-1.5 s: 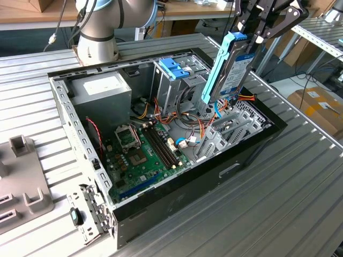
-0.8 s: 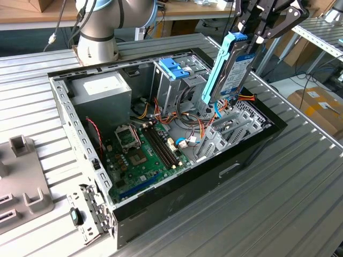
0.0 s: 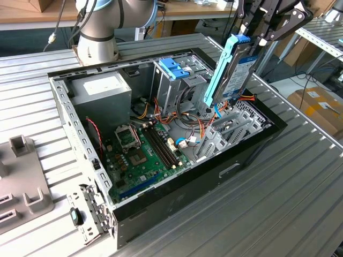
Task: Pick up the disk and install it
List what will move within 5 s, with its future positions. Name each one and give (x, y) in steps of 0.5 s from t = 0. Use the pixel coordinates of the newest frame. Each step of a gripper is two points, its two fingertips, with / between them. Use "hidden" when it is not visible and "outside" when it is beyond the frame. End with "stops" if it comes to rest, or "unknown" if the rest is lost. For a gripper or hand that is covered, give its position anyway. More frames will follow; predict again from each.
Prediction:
hard disk in blue caddy: (235, 69) (236, 69) (236, 70) (237, 70) (237, 68) (238, 68) (240, 69) (242, 72) (245, 74) (245, 76) (246, 79)
gripper: (244, 46)/(253, 53) (245, 47)/(254, 54) (245, 47)/(254, 54) (246, 48)/(255, 55) (247, 45)/(257, 52) (248, 45)/(257, 52) (249, 46)/(259, 53) (252, 48)/(262, 56) (255, 50)/(265, 58) (257, 52)/(267, 60) (257, 54)/(267, 61)

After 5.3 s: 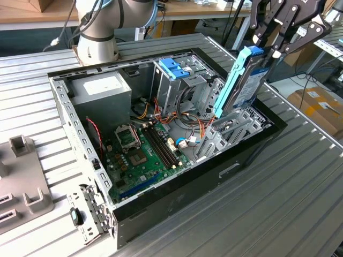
hard disk in blue caddy: (247, 80) (245, 83) (244, 86) (244, 87) (244, 89) (244, 90) (244, 92) stops
gripper: (256, 56)/(266, 64) (254, 62)/(264, 70) (254, 63)/(264, 70) (254, 65)/(264, 72) (253, 68)/(263, 76) (253, 70)/(262, 78) (253, 70)/(262, 78) (253, 72)/(262, 79) stops

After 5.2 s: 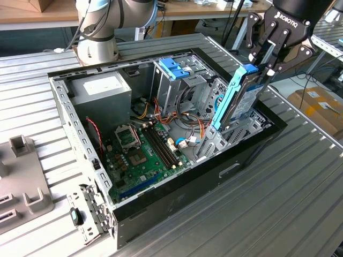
hard disk in blue caddy: (243, 95) (243, 95) (243, 96) (243, 96) (242, 97) (241, 98) (240, 102) (238, 105) (235, 110) (233, 115) (231, 119)
gripper: (252, 73)/(261, 81) (252, 73)/(261, 81) (252, 74)/(261, 82) (251, 75)/(260, 83) (251, 75)/(260, 83) (251, 76)/(260, 84) (249, 80)/(258, 87) (246, 84)/(255, 92) (243, 90)/(251, 97) (240, 95)/(248, 102) (238, 98)/(246, 106)

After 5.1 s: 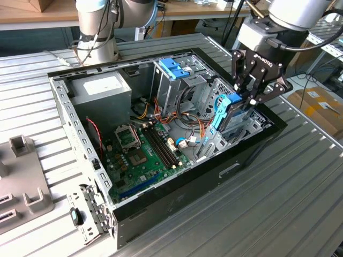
hard disk in blue caddy: (230, 119) (229, 122) (228, 124) (227, 127) (222, 136) (220, 140) stops
gripper: (237, 100)/(245, 107) (235, 104)/(242, 111) (233, 107)/(240, 114) (233, 107)/(240, 114) (232, 106)/(242, 115) (232, 106)/(241, 115) (232, 106)/(241, 115) (232, 106)/(241, 115) (234, 103)/(243, 112) (231, 98)/(241, 107) (231, 96)/(241, 105)

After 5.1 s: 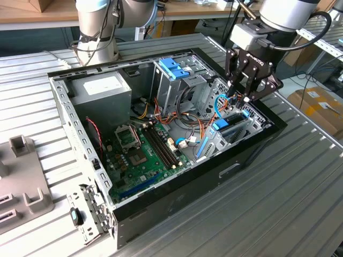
gripper: (231, 96)/(241, 105) (233, 95)/(242, 104) (233, 96)/(242, 105) (232, 96)/(242, 105) (234, 98)/(240, 104) (236, 100)/(238, 102) (236, 100)/(238, 102) (236, 104)/(238, 106) (236, 106)/(237, 108) stops

